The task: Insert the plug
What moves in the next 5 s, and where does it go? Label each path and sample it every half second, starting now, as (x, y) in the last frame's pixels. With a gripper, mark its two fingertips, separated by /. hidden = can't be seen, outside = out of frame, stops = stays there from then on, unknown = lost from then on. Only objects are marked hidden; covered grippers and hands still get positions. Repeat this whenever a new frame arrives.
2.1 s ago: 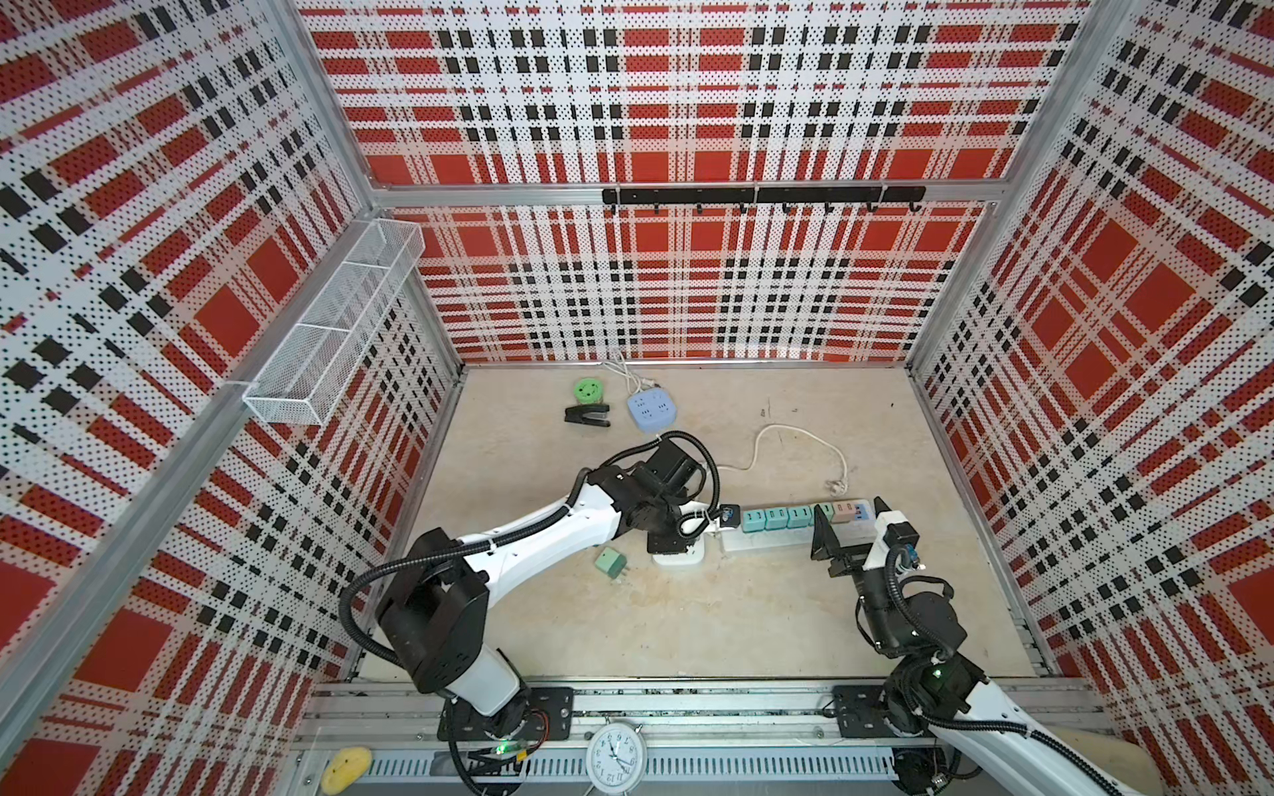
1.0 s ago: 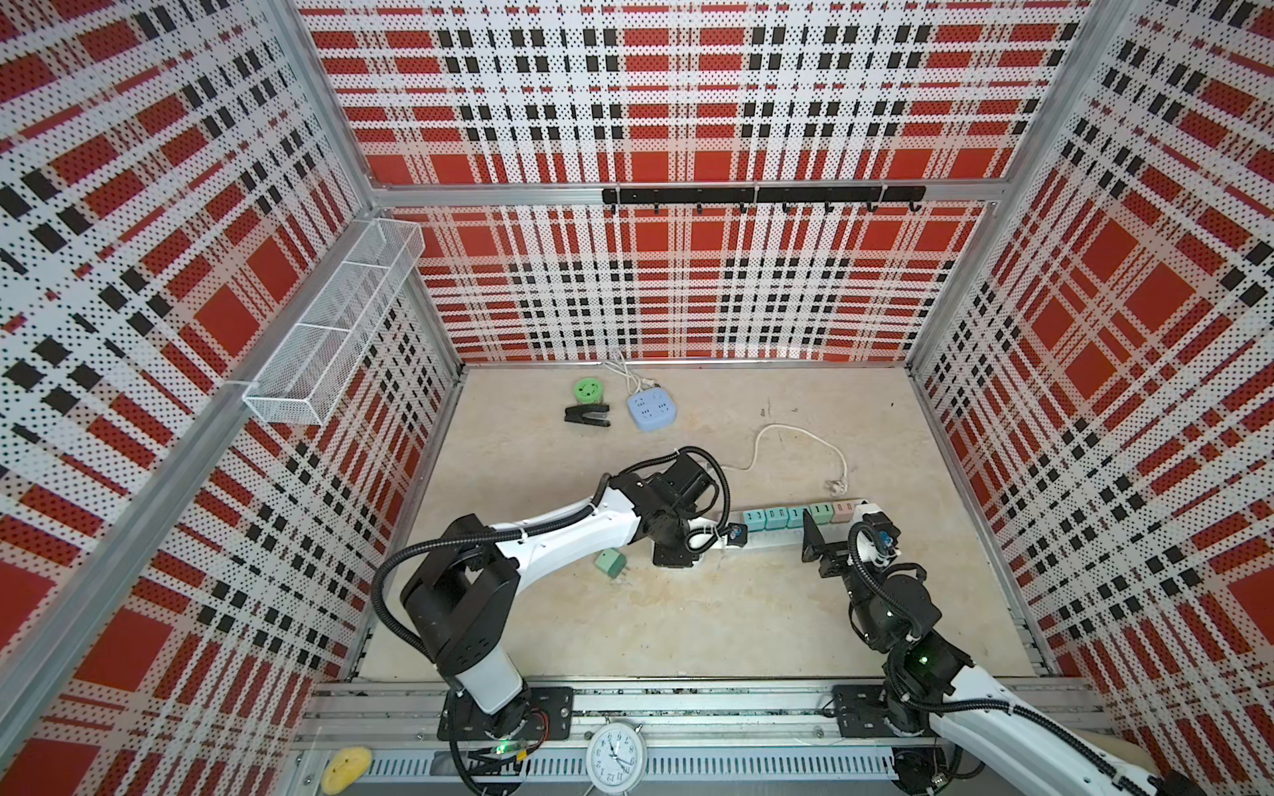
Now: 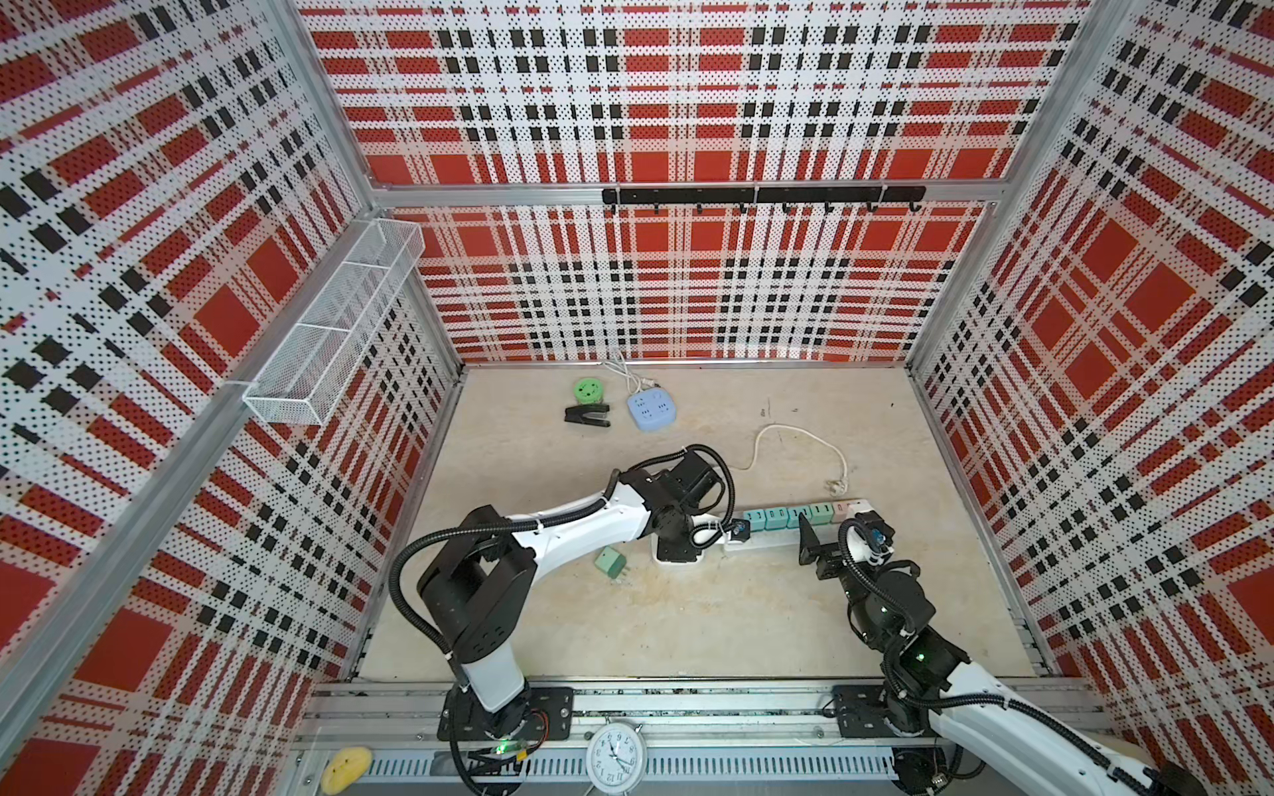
left gripper: (683, 553)/(683, 533) (684, 551)/(684, 531) (685, 550)/(685, 531) (685, 552)/(685, 533) (685, 552)/(685, 532) (685, 551)/(685, 531) (686, 550)/(686, 530) (689, 557)/(688, 523) (696, 477)/(665, 449) (606, 465)/(581, 480) (558, 490)/(532, 489)
right gripper: (802, 513)/(858, 503) (802, 513)/(858, 503) (801, 515)/(857, 503) (800, 515)/(856, 503) (800, 514)/(856, 503) (801, 513)/(857, 503) (803, 512)/(859, 502) (807, 510)/(863, 501) (811, 489)/(867, 490) (791, 492)/(841, 496) (701, 529)/(730, 518)

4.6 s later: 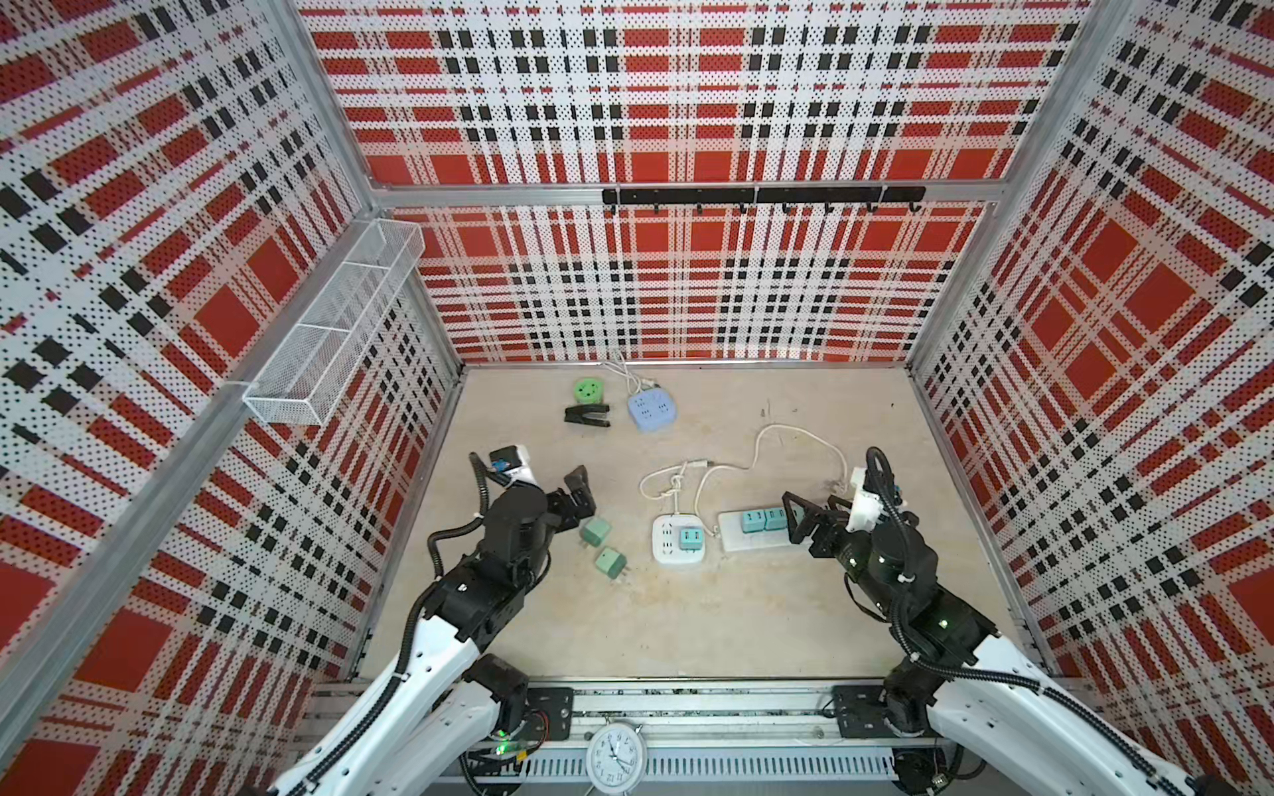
light green plug: (611, 563) (611, 563) (611, 563) hidden hidden hidden hidden (764, 503) (752, 516) (735, 533) (730, 533)
left gripper: (583, 468)/(561, 492) (552, 495)/(525, 488) (534, 511)/(505, 486) (535, 511)/(508, 486) (536, 511)/(508, 486) (548, 511)/(526, 482) (588, 520)/(581, 481) (643, 541)/(654, 496) (685, 548)/(683, 518) (721, 549)/(695, 541) (721, 549)/(696, 537)
right gripper: (786, 494)/(834, 497) (679, 538)/(703, 524) (606, 573)/(622, 546) (597, 588)/(619, 560) (604, 594)/(620, 567) (617, 594)/(630, 574) (688, 574)/(697, 556) (741, 528)/(761, 510) (741, 526)/(763, 506) (725, 543)/(745, 519) (725, 546)/(737, 519)

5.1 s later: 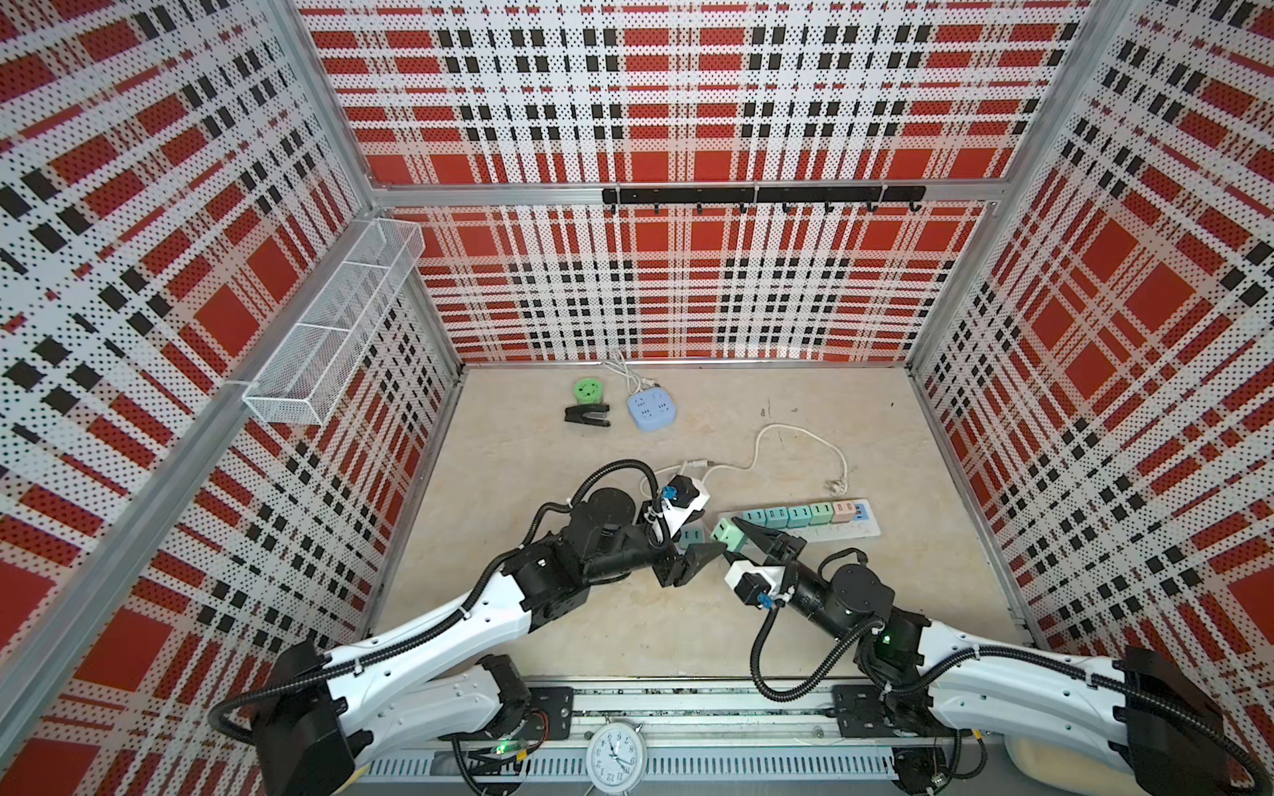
left gripper: (721, 549)/(697, 535) (725, 547)/(707, 525) (721, 537)/(707, 521) (683, 519)/(670, 505) (651, 511)/(640, 497) (647, 525)/(641, 509) (647, 539)/(644, 520) (649, 546)/(648, 527) stops
right gripper: (725, 547)/(735, 519) (715, 553)/(719, 525) (701, 567)/(733, 509) (732, 546)/(755, 505) (764, 527)/(777, 500) (766, 525)/(780, 499) (772, 485)/(814, 473) (798, 481)/(823, 490) stops

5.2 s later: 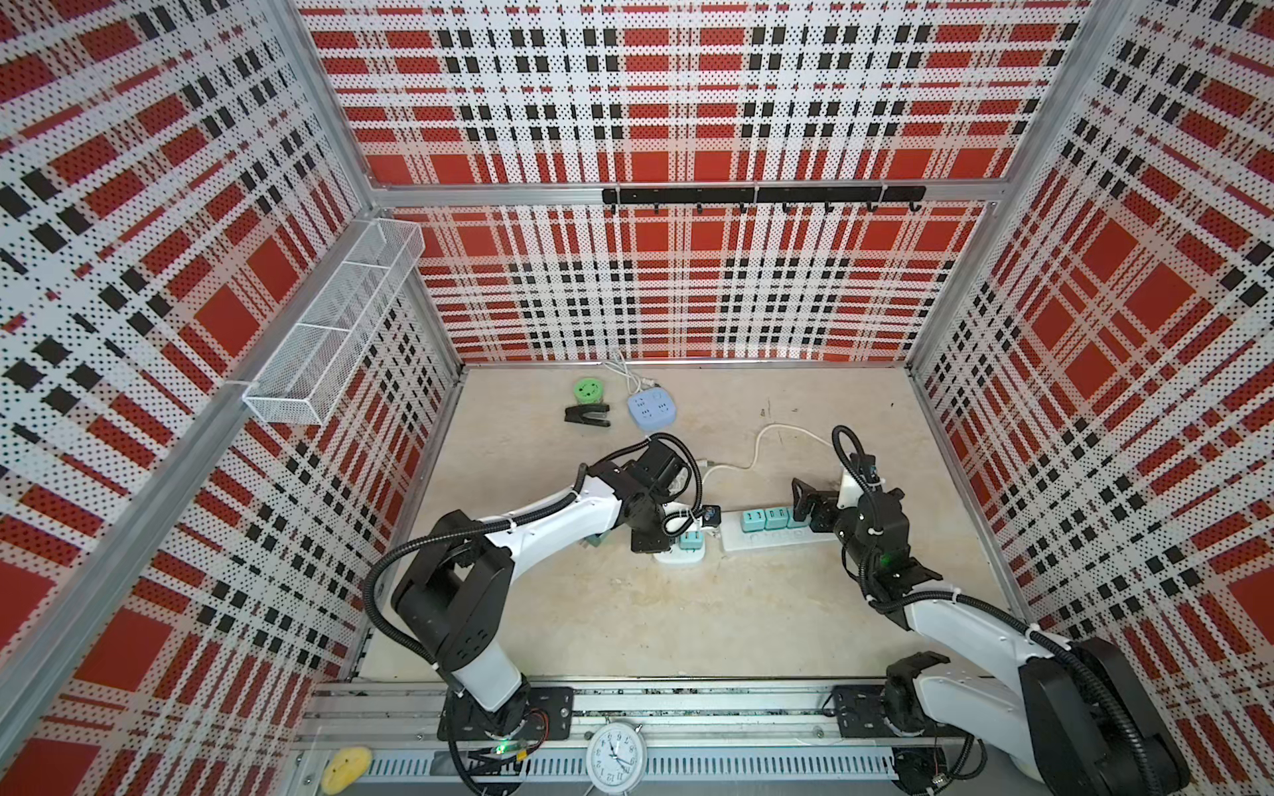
left gripper: (657, 547)/(657, 527) (661, 547)/(661, 527) (662, 550)/(662, 530) (663, 551)/(663, 531) (664, 548)/(663, 527) (659, 531)/(655, 510) (664, 465)/(653, 452) (668, 399)/(652, 395) (671, 373)/(650, 373) (672, 392)/(647, 391) (672, 403)/(644, 402)
right gripper: (792, 480)/(816, 494) (792, 480)/(816, 494) (792, 480)/(816, 494) (792, 480)/(816, 494) (792, 480)/(816, 494) (792, 480)/(816, 494) (793, 481)/(812, 499) (794, 483)/(808, 505) (793, 484)/(804, 508) stops

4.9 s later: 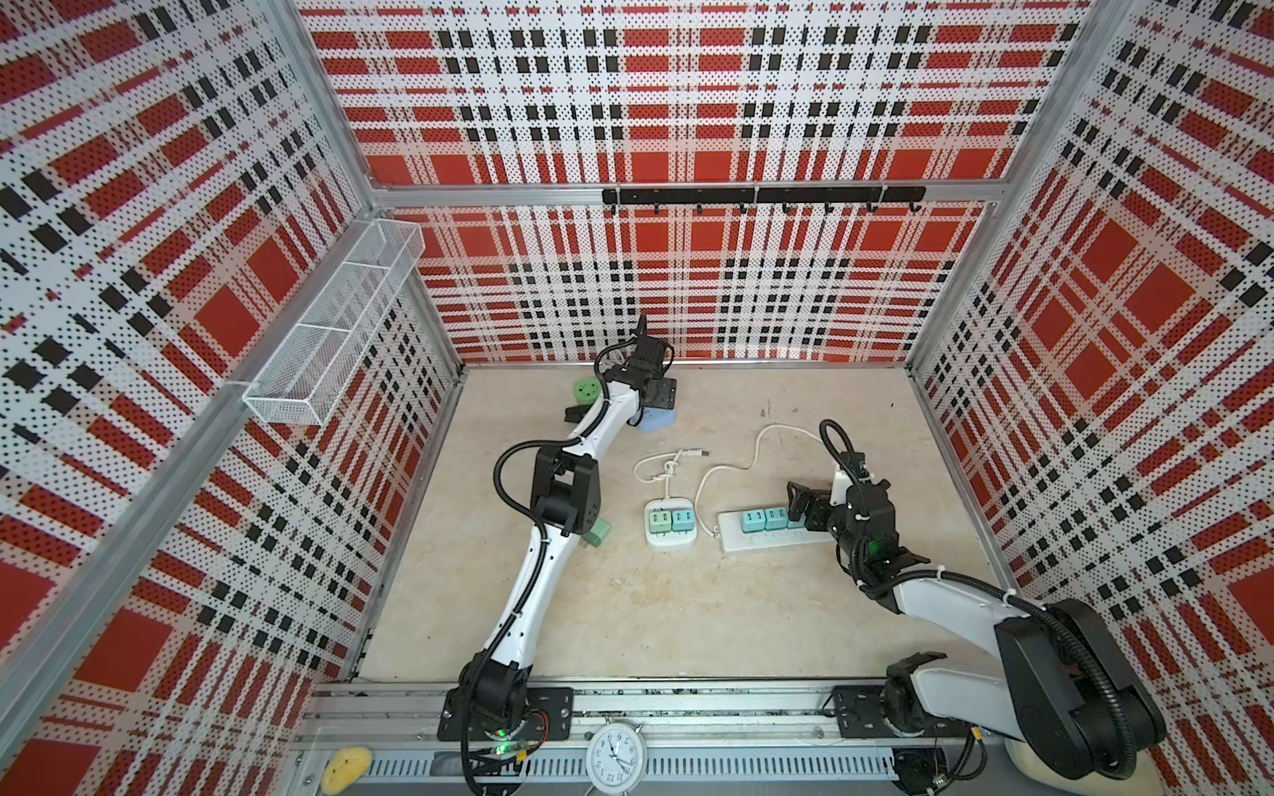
teal plug: (683, 519) (683, 519) (683, 519) (683, 523) (689, 546) (693, 558) stops
light green plug: (661, 519) (661, 519) (661, 519) (661, 523) (665, 549) (669, 561) stops
white square socket: (671, 521) (671, 521) (671, 521) (672, 525) (677, 548) (680, 560) stops
blue square socket: (651, 408) (653, 410) (661, 408) (660, 429) (641, 465) (629, 484) (622, 490) (613, 493) stops
left gripper: (673, 404)/(645, 402) (669, 402)/(641, 402) (677, 400)/(649, 406) (680, 422)/(653, 423) (662, 456)/(634, 458) (637, 476)/(613, 466) (607, 487)/(590, 457) (581, 511)/(565, 476) (559, 524)/(540, 490) (542, 545)/(520, 509) (533, 560)/(509, 523)
right gripper: (788, 484)/(796, 511) (788, 484)/(796, 511) (782, 472)/(790, 503) (760, 419)/(767, 450) (710, 414)/(713, 438) (670, 419)/(670, 442) (634, 431)/(634, 457) (619, 466)/(620, 493) (609, 473)/(613, 502) (583, 496)/(593, 529) (564, 515)/(577, 549)

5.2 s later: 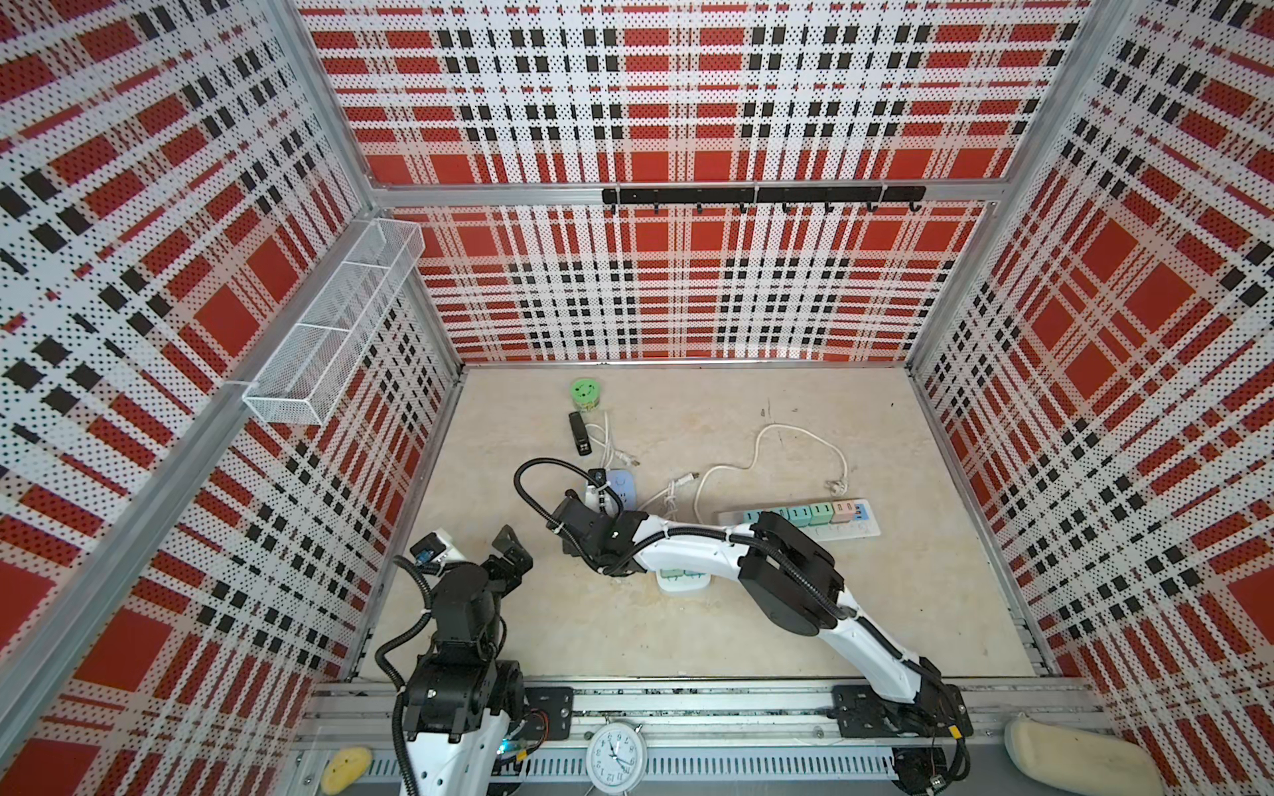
left gripper: (532, 563)/(508, 527) (532, 565)/(508, 529) (532, 565)/(508, 529) (532, 565)/(508, 529) (532, 565)/(508, 529) (536, 564)/(515, 528) (561, 559)/(553, 518) (585, 553)/(590, 509) (621, 556)/(640, 511) (640, 559)/(659, 519) (651, 561)/(671, 523)
right gripper: (559, 519)/(573, 553) (561, 533)/(581, 569) (568, 540)/(586, 570) (576, 548)/(590, 571) (577, 550)/(588, 570) (586, 541)/(596, 562) (629, 517)/(629, 538) (672, 493)/(662, 513) (701, 483)/(686, 503) (690, 493)/(678, 516) (683, 499)/(673, 523)

